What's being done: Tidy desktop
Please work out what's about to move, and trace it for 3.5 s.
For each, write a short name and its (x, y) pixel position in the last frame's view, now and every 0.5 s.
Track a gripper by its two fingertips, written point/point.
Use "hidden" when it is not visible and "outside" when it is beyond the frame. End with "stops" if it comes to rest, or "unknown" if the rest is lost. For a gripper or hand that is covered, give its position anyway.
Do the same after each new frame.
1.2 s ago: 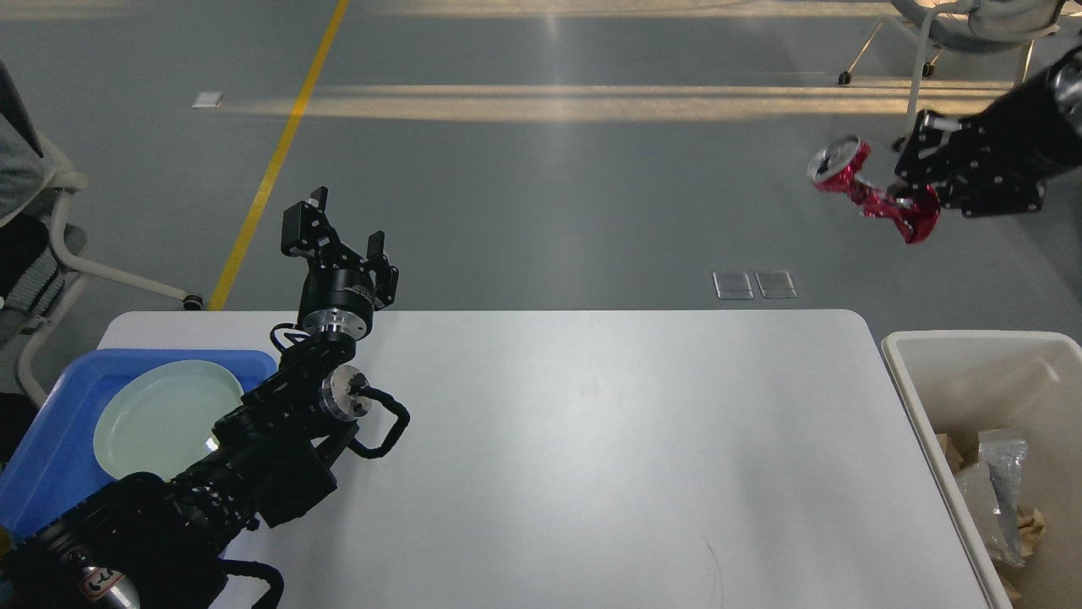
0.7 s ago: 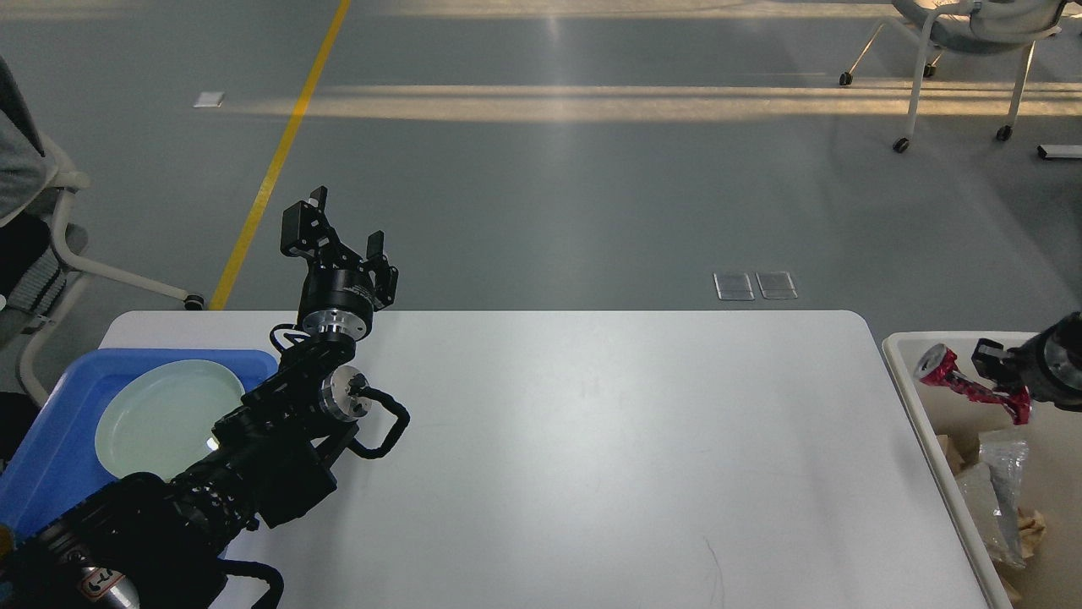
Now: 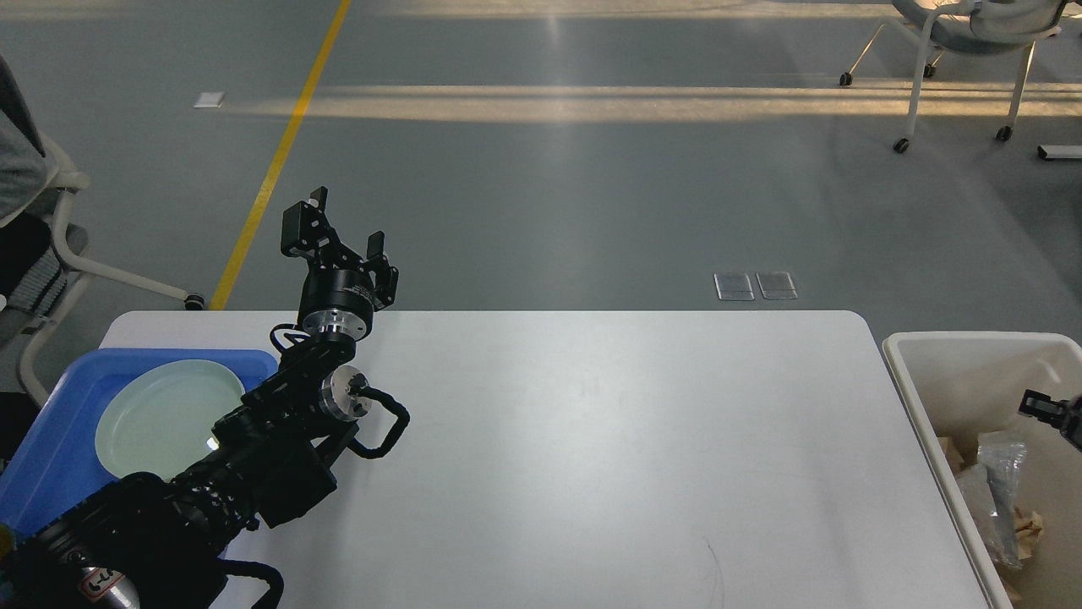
robot's right gripper: (1044, 412)/outside (983, 362)/(1065, 390) (845, 234)/(932, 257) outside outside/(811, 24) (646, 38)/(715, 77) (659, 61)/(689, 126) (639, 147)/(635, 215)

